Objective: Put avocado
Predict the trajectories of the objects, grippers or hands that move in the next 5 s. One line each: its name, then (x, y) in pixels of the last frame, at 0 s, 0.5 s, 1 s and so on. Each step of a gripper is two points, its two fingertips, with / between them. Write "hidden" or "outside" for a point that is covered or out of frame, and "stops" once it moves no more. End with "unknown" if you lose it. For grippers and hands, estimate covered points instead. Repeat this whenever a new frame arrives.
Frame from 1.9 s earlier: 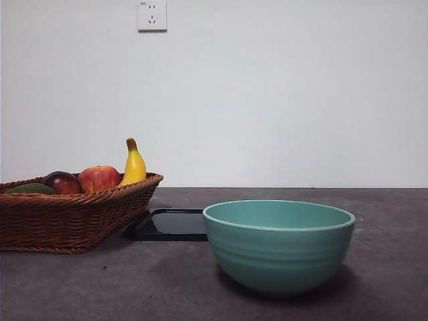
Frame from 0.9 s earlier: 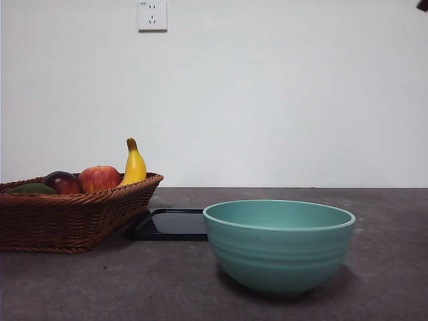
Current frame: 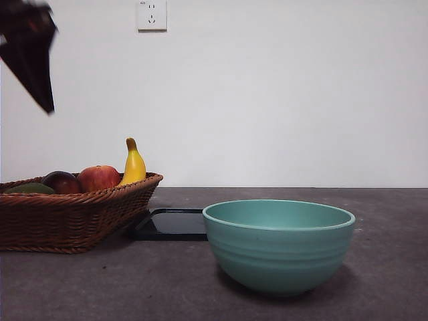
green avocado: (30, 199) (30, 199) (61, 173) (210, 108) (267, 207) (276, 222) (283, 237) stops
left gripper: (0, 124)/(51, 113) (10, 211)/(61, 209) (46, 190)/(85, 186) (202, 122)/(247, 113) (260, 221)/(311, 223) (266, 232)/(321, 234) (247, 196)/(303, 190) (176, 69)/(219, 41) (61, 37)/(98, 2) (31, 85)/(64, 28) (31, 85)/(64, 28)
right gripper: outside outside outside outside outside outside outside outside outside (357, 75)/(400, 112) (315, 175)/(350, 183)

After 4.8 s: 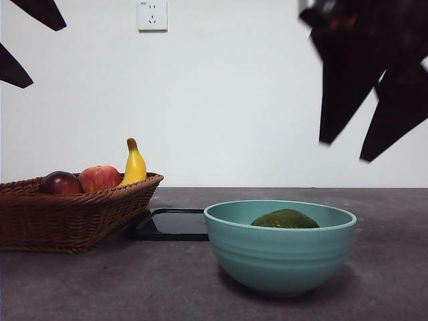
green avocado: (285, 237) (285, 237) (285, 237) (280, 235) (249, 152) (231, 192) (232, 199) stops
teal bowl: (280, 247) (280, 247) (280, 247) (276, 245) (242, 158) (228, 196) (231, 203) stops
left gripper: (31, 85)/(64, 28) (31, 85)/(64, 28) (31, 85)/(64, 28) (31, 84)/(64, 27) (31, 84)/(64, 27) (31, 84)/(64, 27) (31, 84)/(64, 27) (31, 84)/(64, 27) (31, 84)/(64, 27) (31, 84)/(64, 27) (41, 67)/(53, 47)
right gripper: (325, 144)/(365, 160) (302, 211)/(331, 209) (307, 216)/(314, 215) (310, 220)/(316, 217) (276, 146)/(282, 144) (258, 185)/(262, 183) (261, 192)/(266, 191) (258, 138)/(273, 141) (306, 0)/(320, 6) (364, 8)/(377, 33) (377, 19)/(385, 32)

